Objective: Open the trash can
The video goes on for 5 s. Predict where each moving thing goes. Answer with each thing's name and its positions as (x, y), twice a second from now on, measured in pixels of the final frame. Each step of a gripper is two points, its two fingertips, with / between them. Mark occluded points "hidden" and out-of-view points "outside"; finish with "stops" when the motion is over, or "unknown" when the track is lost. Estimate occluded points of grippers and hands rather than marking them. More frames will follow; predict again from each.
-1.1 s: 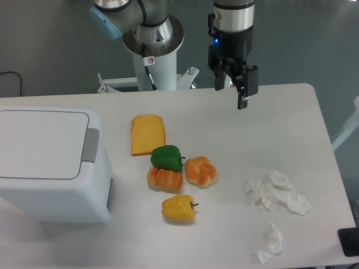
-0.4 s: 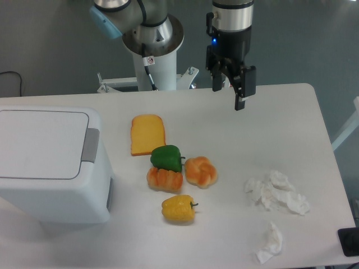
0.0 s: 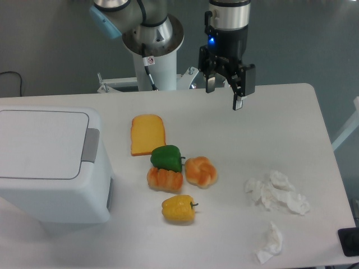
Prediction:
gripper: (238, 108)/(213, 92) (226, 112)/(191, 100) (205, 122)/(165, 113) (183, 126)/(139, 120) (156, 137)/(114, 129) (140, 144)/(98, 136) (138, 148)/(97, 139) (138, 149)/(97, 140) (137, 152)/(96, 144) (137, 153)/(96, 145) (137, 155)/(97, 147)

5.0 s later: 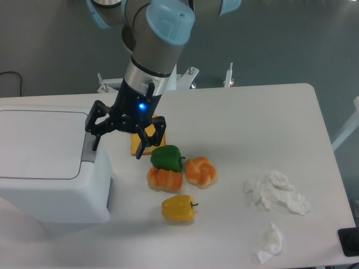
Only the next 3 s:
white trash can lid: (40, 144) (40, 144) (40, 144) (27, 137) (11, 129) (3, 124) (3, 124)
gripper: (137, 155)/(97, 147) (137, 156)/(97, 148) (136, 157)/(96, 149) (136, 157)/(96, 149) (136, 156)/(96, 148) (147, 158)/(105, 148) (181, 156)/(141, 145)

